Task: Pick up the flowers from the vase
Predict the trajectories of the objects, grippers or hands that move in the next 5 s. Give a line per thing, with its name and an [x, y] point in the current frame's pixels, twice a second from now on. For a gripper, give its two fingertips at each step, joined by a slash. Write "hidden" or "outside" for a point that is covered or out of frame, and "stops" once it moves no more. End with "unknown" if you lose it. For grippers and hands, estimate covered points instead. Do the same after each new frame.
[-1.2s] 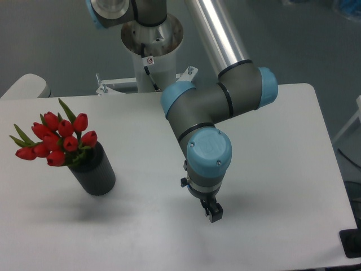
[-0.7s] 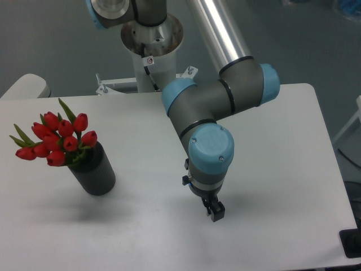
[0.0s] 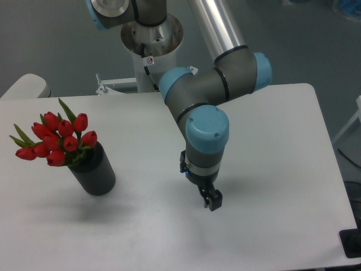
red tulip bouquet: [60, 142] [60, 142] [60, 142] [60, 142] [60, 142] [58, 144] [54, 147] [52, 145] [54, 135] [59, 123] [72, 111]
gripper: [209, 204]/[191, 176] [175, 190]/[157, 162] [140, 164]/[124, 137] [113, 161]/[95, 132] [90, 164]/[74, 133] [77, 164]/[63, 132] [65, 155]/[63, 152] [63, 152]/[63, 152] [63, 143]/[63, 143] [65, 134]/[65, 134] [73, 126]/[73, 126]

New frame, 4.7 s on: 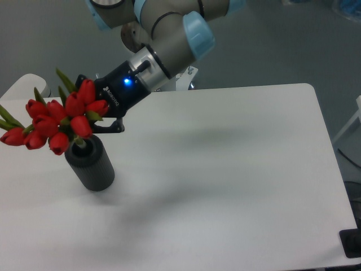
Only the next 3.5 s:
red tulip bouquet: [60, 119] [77, 107] [98, 104] [125, 121] [158, 144] [189, 155] [206, 159] [205, 163]
gripper: [66, 132]/[66, 132] [79, 121]/[79, 121] [97, 115]/[97, 115] [131, 139]/[131, 139] [171, 154]/[171, 154] [204, 155]/[203, 155] [219, 158]/[218, 158] [215, 164]/[214, 164]

